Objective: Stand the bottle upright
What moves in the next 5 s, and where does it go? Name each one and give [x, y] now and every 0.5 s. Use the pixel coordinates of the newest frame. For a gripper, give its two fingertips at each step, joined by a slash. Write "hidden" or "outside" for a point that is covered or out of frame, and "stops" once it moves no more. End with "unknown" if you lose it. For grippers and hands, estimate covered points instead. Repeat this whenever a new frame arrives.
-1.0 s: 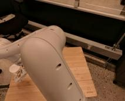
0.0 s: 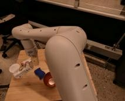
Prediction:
white labelled bottle: [23, 70] [20, 61] [20, 61] [21, 56] [27, 48] [35, 43] [39, 42] [40, 41] [41, 40] [44, 39] [46, 41]
robot's right gripper: [37, 66]/[37, 64] [33, 63]/[34, 62] [33, 63]/[34, 61] [32, 62]/[33, 60] [33, 55]/[34, 55] [37, 54]/[39, 54] [38, 52]/[39, 53] [37, 52]/[39, 53] [39, 45]/[39, 47] [43, 40]/[42, 42] [44, 40]/[43, 42]

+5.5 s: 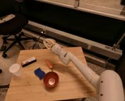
white labelled bottle: [47, 43] [48, 46] [49, 49] [47, 51] [46, 52] [47, 53] [48, 53] [49, 54] [49, 55] [50, 55] [51, 55]
robot's right gripper: [45, 39]/[43, 42] [47, 39]/[45, 41] [46, 40]/[44, 42] [44, 41]/[42, 43] [42, 42]/[40, 44] [43, 43]/[41, 44] [45, 43]/[43, 45] [48, 42]/[40, 48] [48, 42]/[39, 49] stops

